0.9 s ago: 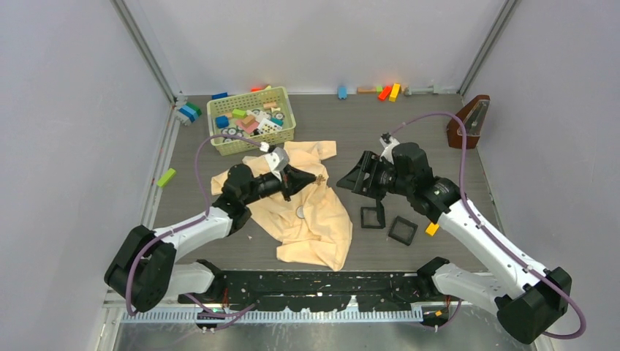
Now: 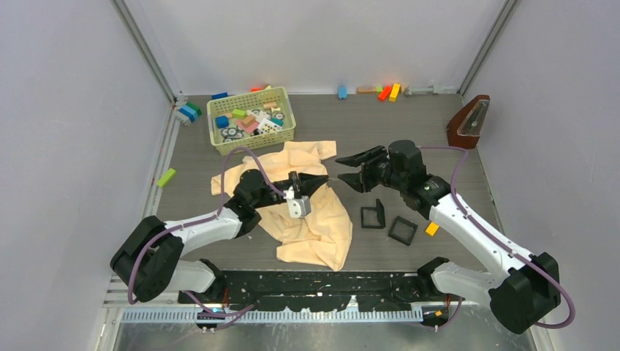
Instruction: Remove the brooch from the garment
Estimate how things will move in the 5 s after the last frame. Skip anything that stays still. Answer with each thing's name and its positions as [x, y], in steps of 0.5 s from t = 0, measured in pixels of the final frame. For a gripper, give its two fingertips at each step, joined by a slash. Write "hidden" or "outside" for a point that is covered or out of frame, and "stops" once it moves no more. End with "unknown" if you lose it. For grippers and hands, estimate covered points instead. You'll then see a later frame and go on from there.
small blue brooch: [332, 177] [334, 174] [333, 174] [331, 175] [326, 186] [324, 193] [324, 193] [328, 195] [347, 203] [367, 213] [372, 215]
robot's left gripper: [329, 178]/[329, 178] [330, 173]/[330, 173] [332, 173]/[333, 181] [315, 163]/[328, 189] [317, 172]/[327, 204] [323, 178]/[330, 208] [326, 184]/[330, 199] [330, 188]/[333, 201] [355, 203]/[356, 215] [369, 208]/[369, 220] [375, 210]/[376, 221]
robot's right gripper: [337, 161]/[339, 175] [337, 167]/[339, 179] [335, 171]/[335, 172] [334, 169]/[334, 169] [325, 181]/[325, 181] [323, 185]/[323, 185] [322, 185]/[322, 185] [329, 185]/[341, 191] [374, 186]/[394, 190] [398, 186]/[419, 191] [399, 187]/[420, 192]

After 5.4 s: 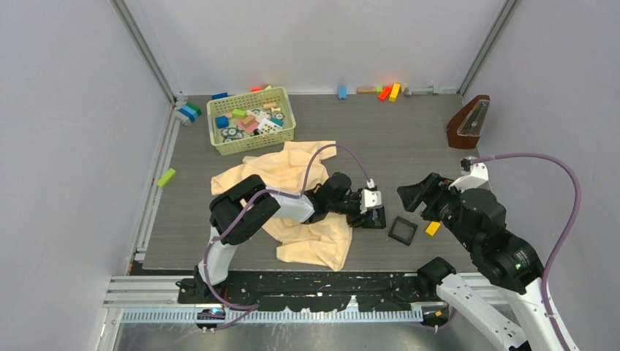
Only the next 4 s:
robot's left gripper: [375, 211]/[376, 223] [374, 209]/[375, 228] [361, 210]/[365, 225] [357, 222]/[357, 223] [362, 223]/[362, 223] [348, 207]/[356, 220] [247, 155]/[274, 162] [209, 182]/[236, 179] [215, 172]/[241, 171]
robot's right gripper: [399, 188]/[420, 192] [397, 191]/[417, 196] [387, 207]/[396, 209] [384, 209]/[384, 209] [375, 214]/[375, 214] [377, 198]/[383, 200] [400, 161]/[427, 172] [414, 174]/[439, 182] [410, 168]/[436, 176]

